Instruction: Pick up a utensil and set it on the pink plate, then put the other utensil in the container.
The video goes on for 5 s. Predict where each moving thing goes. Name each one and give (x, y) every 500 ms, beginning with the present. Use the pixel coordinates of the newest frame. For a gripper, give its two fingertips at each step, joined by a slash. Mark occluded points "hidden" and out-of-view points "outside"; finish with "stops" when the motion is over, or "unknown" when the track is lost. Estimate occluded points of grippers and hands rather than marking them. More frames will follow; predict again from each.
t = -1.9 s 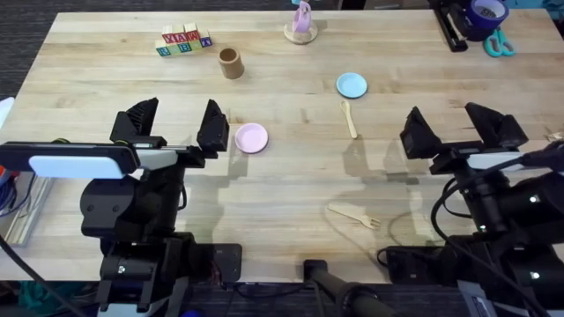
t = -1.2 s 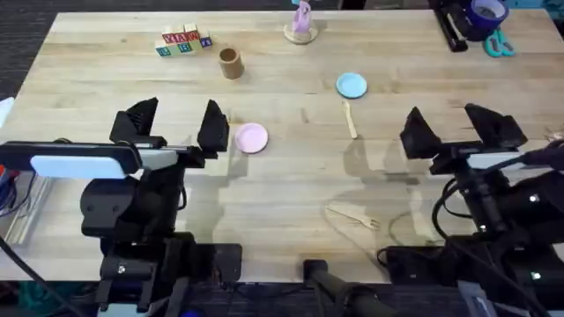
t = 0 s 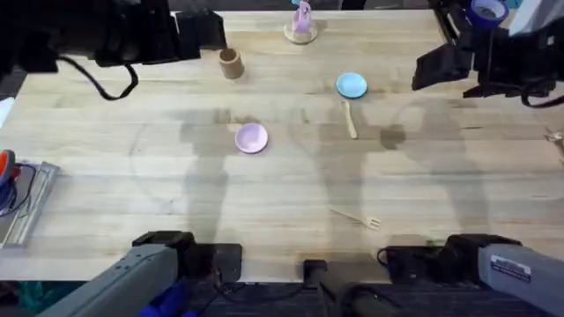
robot's right gripper: (418, 84)/(464, 91) (415, 84)/(460, 91) (375, 146)/(411, 127) (368, 159)/(401, 134) (358, 154)/(389, 129) (356, 188)/(382, 152) (345, 226)/(364, 185) (339, 228)/(365, 195) (341, 228)/(369, 198) (344, 232)/(375, 204) (344, 232)/(378, 207)

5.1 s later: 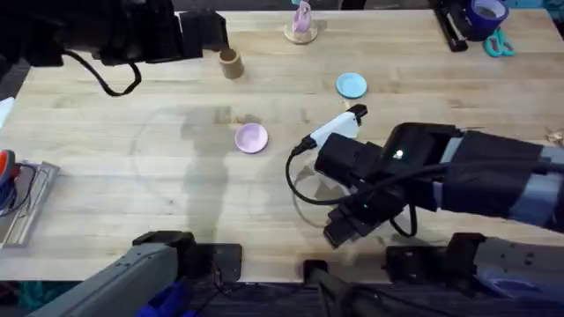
wooden fork: (354, 216) (358, 222) (354, 224) (355, 217) hidden (341, 148) (306, 135) (263, 120) (252, 129) (249, 133) (250, 134)
robot's left gripper: (162, 52)/(213, 44) (162, 52)/(213, 44) (162, 52)/(213, 44) (162, 52)/(213, 44) (161, 52)/(211, 44) (155, 52)/(207, 44) (136, 52)/(189, 45) (108, 54)/(162, 54) (105, 61)/(158, 67) stops
robot's right gripper: (343, 232)/(377, 207) (352, 226)/(362, 218) (356, 223)/(356, 222) (359, 214)/(360, 214) (346, 178)/(346, 178) (354, 152)/(354, 152) (319, 131)/(319, 131) (269, 118)/(270, 118) (254, 130)/(254, 130) (251, 132)/(251, 132) (249, 134)/(253, 130)

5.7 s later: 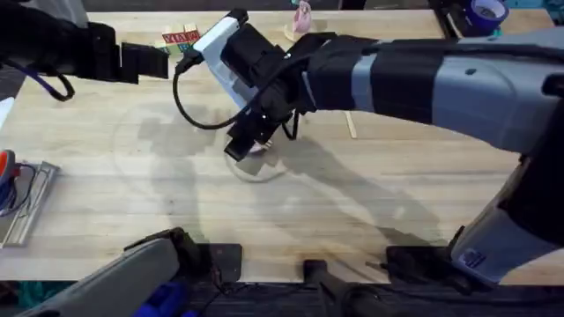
wooden spoon: (349, 119) (349, 119) (349, 119) (349, 119) (349, 119) (349, 119) (349, 119) (343, 119) (348, 121) (350, 110) (343, 82)
robot's left gripper: (102, 62)/(156, 68) (104, 62)/(157, 67) (141, 53)/(186, 68) (140, 52)/(185, 68) (140, 52)/(185, 68) (140, 52)/(185, 68) (140, 52)/(185, 68) (139, 52)/(184, 69) (137, 50)/(183, 67) (127, 42)/(171, 65) (139, 52)/(169, 78)
robot's right gripper: (239, 147)/(263, 118) (270, 125)/(299, 98) (342, 89)/(385, 74) (343, 87)/(387, 75) (333, 90)/(375, 82) (333, 109)/(373, 106) (329, 113)/(366, 112) (337, 115)/(345, 115) (342, 114)/(343, 114) (350, 120)/(350, 120) (343, 76)/(344, 76)

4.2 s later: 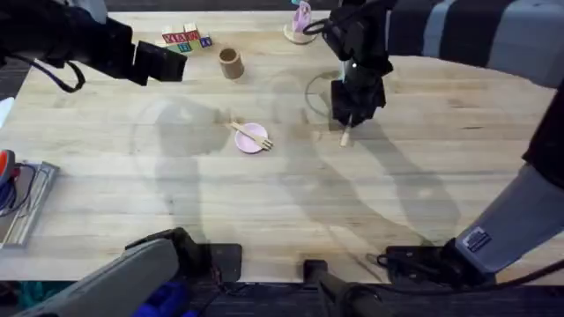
wooden spoon: (351, 122) (349, 102) (339, 69) (306, 33) hidden (237, 2) (229, 7) (222, 14) (222, 18) (225, 23) (226, 30)
robot's left gripper: (129, 41)/(177, 61) (133, 58)/(170, 79) (137, 49)/(165, 75) (153, 58)/(176, 80) (164, 60)/(184, 81) (164, 59)/(184, 80) (162, 50)/(182, 75) stops
robot's right gripper: (348, 122)/(349, 122) (346, 101)/(346, 101) (337, 66)/(337, 66) (306, 30)/(306, 30) outside outside outside (219, 10)/(219, 10) (225, 15)/(225, 15) (224, 17)/(224, 17) (225, 23)/(225, 23)

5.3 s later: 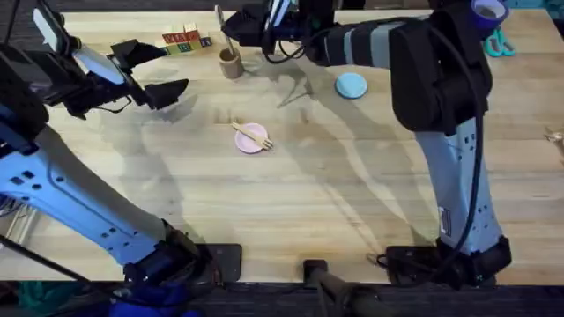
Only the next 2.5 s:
wooden spoon: (226, 31) (229, 47) (225, 55) (223, 60) stops
robot's left gripper: (165, 52)/(185, 77) (165, 52)/(185, 77) (165, 52)/(185, 77) (169, 63)/(187, 83) (137, 24)/(165, 52) (129, 32)/(163, 55)
robot's right gripper: (224, 25)/(224, 25) (228, 42)/(228, 42) (224, 55)/(232, 31) (229, 65)/(240, 45) (227, 36)/(241, 14) (279, 21)/(303, 6)

